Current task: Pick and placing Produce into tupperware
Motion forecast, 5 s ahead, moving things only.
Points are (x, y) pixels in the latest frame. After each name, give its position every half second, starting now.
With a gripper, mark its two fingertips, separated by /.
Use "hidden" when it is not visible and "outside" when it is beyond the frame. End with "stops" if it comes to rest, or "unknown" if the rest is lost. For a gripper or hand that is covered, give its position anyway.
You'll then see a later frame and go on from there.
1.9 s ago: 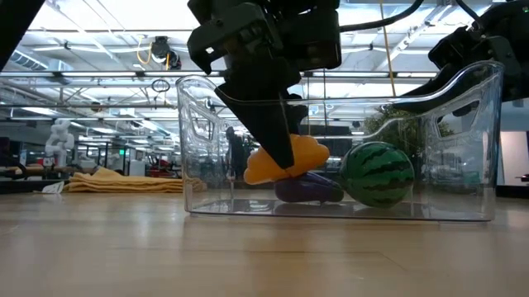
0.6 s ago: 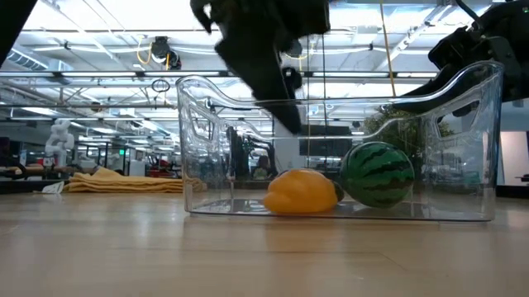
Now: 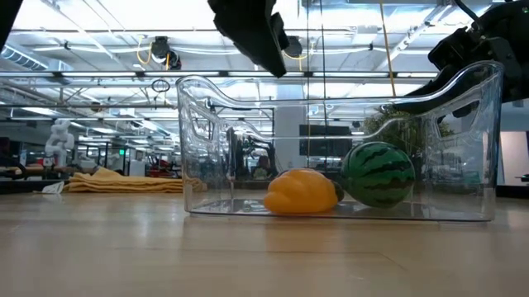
robot's left gripper: (283, 71)/(282, 70) (282, 72)/(282, 72) (275, 57)/(274, 56) outside outside outside outside outside outside outside (146, 7)/(146, 7)
robot's right gripper: (396, 117)/(395, 118) (396, 117)/(395, 118) (396, 117)/(395, 118) (396, 116)/(395, 117) (396, 117)/(395, 118) (396, 117)/(395, 118) (396, 117)/(395, 118) (396, 116)/(395, 117) (395, 110)/(394, 111) (391, 87)/(391, 87) (386, 88)/(386, 88)

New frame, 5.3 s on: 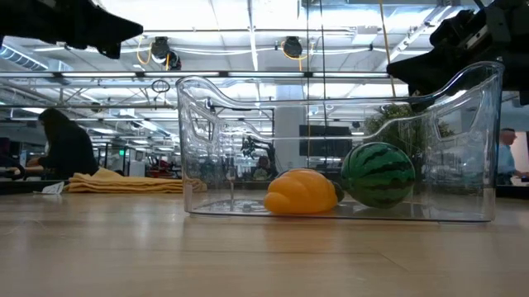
robot's left gripper: (142, 28)/(142, 28) (138, 56)/(138, 56) (137, 58)/(137, 58) (137, 54)/(137, 54) (145, 42)/(145, 42) (145, 49)/(145, 49) (138, 76)/(138, 76) (133, 81)/(133, 81) (127, 82)/(127, 82) (127, 98)/(127, 98) (128, 99)/(127, 99)
robot's right gripper: (390, 81)/(390, 81) (395, 76)/(395, 76) (392, 71)/(392, 71) (392, 85)/(392, 85) (392, 85)/(392, 85) (392, 84)/(392, 84) (395, 98)/(395, 98) stops

